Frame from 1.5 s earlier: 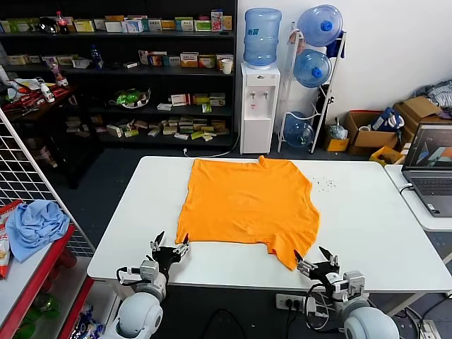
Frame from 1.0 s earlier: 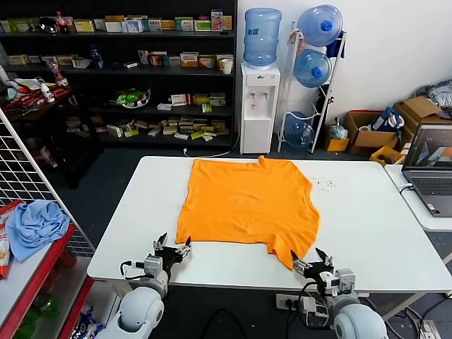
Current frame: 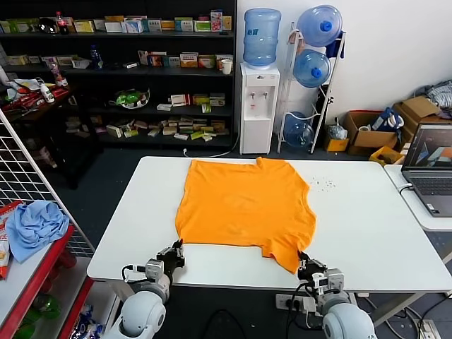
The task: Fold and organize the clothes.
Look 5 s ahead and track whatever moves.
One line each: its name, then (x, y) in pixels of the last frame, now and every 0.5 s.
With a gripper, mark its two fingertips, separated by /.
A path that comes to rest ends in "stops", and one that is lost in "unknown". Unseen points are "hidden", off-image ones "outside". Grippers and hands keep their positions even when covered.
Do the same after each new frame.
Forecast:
orange T-shirt: (248, 206) (250, 211) (251, 216) (250, 203) (249, 201) (249, 202) (249, 202) (250, 205) (251, 216) (252, 228) (252, 231)
left gripper: (179, 240)/(182, 239) (178, 240)/(182, 239) (177, 239)/(181, 239) (183, 222)/(186, 222) (183, 207)/(187, 207) (181, 212)/(187, 213) (179, 218)/(187, 219) (177, 225)/(186, 227) (176, 239)/(182, 240) (174, 254)/(177, 253) (170, 246)/(182, 249)
right gripper: (298, 251)/(301, 251) (305, 251)/(308, 251) (313, 251)/(316, 251) (316, 222)/(319, 222) (307, 208)/(310, 208) (309, 217)/(314, 217) (312, 226)/(319, 225) (315, 236)/(323, 235) (321, 248)/(327, 248) (328, 261)/(332, 260) (322, 254)/(335, 250)

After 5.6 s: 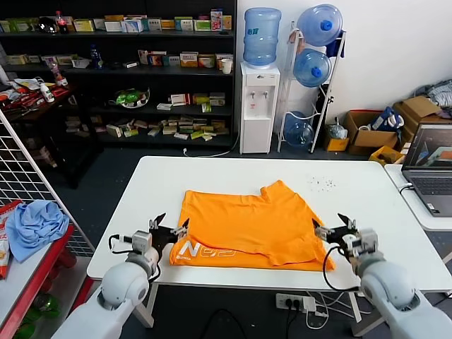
orange T-shirt: (252, 232) (252, 232) (252, 232) (252, 232) (249, 231) (247, 231) (246, 236) (246, 242) (246, 246) (237, 244) (216, 241)
left gripper: (165, 213)/(189, 218) (177, 199)/(193, 200) (192, 191)/(196, 189) (192, 195)/(196, 193) (185, 197)/(189, 194) (178, 198)/(181, 196) (173, 212)/(182, 212) (169, 227)/(182, 229) (168, 239)/(183, 242) (163, 241)/(172, 242) (145, 238)/(148, 235)
right gripper: (312, 218)/(338, 213) (300, 203)/(317, 201) (288, 195)/(294, 196) (283, 192)/(291, 192) (289, 193)/(295, 192) (296, 193)/(298, 193) (296, 213)/(304, 210) (296, 234)/(309, 229) (294, 249)/(313, 241) (291, 245)/(316, 237) (291, 236)/(316, 230)

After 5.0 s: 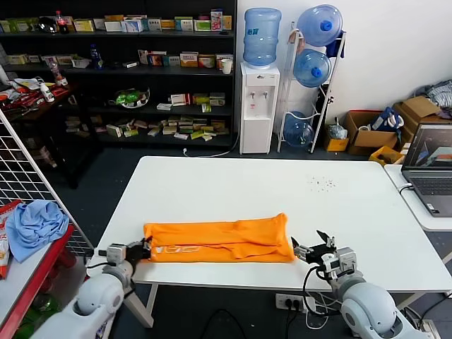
orange T-shirt: (220, 242) (190, 235) (199, 235) (208, 235) (210, 235) (210, 235) (210, 235) (210, 235) (210, 235) (200, 234) (157, 227)
left gripper: (149, 239)/(152, 237) (134, 224)/(137, 222) (169, 223)/(173, 221) (212, 223)/(218, 222) (217, 218)/(231, 217) (174, 226)/(195, 226) (165, 229)/(187, 228) (173, 229)/(191, 228) (178, 230)/(190, 229) (173, 228)/(176, 225) (129, 218)/(133, 216)
right gripper: (291, 237)/(316, 230) (294, 230)/(319, 224) (301, 225)/(327, 220) (303, 222)/(329, 218) (302, 219)/(328, 214) (299, 220)/(325, 215) (300, 223)/(325, 218) (301, 223)/(327, 219) (299, 221)/(325, 217) (295, 220)/(322, 216) (288, 217)/(314, 213)

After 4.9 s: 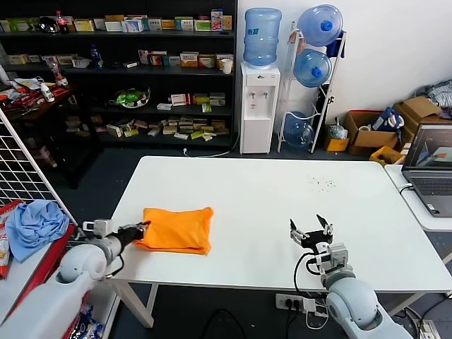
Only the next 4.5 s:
orange T-shirt: (175, 231) (111, 216) (79, 206) (107, 211) (134, 216) (163, 218) (192, 219) (221, 220) stops
left gripper: (147, 224)/(150, 222) (87, 204)/(90, 201) (69, 191)/(72, 189) (115, 201)/(118, 199) (160, 210)/(165, 210) (176, 208)/(187, 208) (192, 206)/(209, 207) (208, 203)/(231, 206) (166, 209)/(190, 213) (141, 212)/(165, 218)
right gripper: (290, 218)/(316, 214) (283, 216)/(309, 211) (285, 217)/(310, 213) (288, 221)/(314, 216) (292, 224)/(318, 219) (298, 221)/(325, 216) (305, 218)/(332, 213) (311, 215)/(339, 210) (315, 214)/(342, 210) (316, 213)/(344, 210)

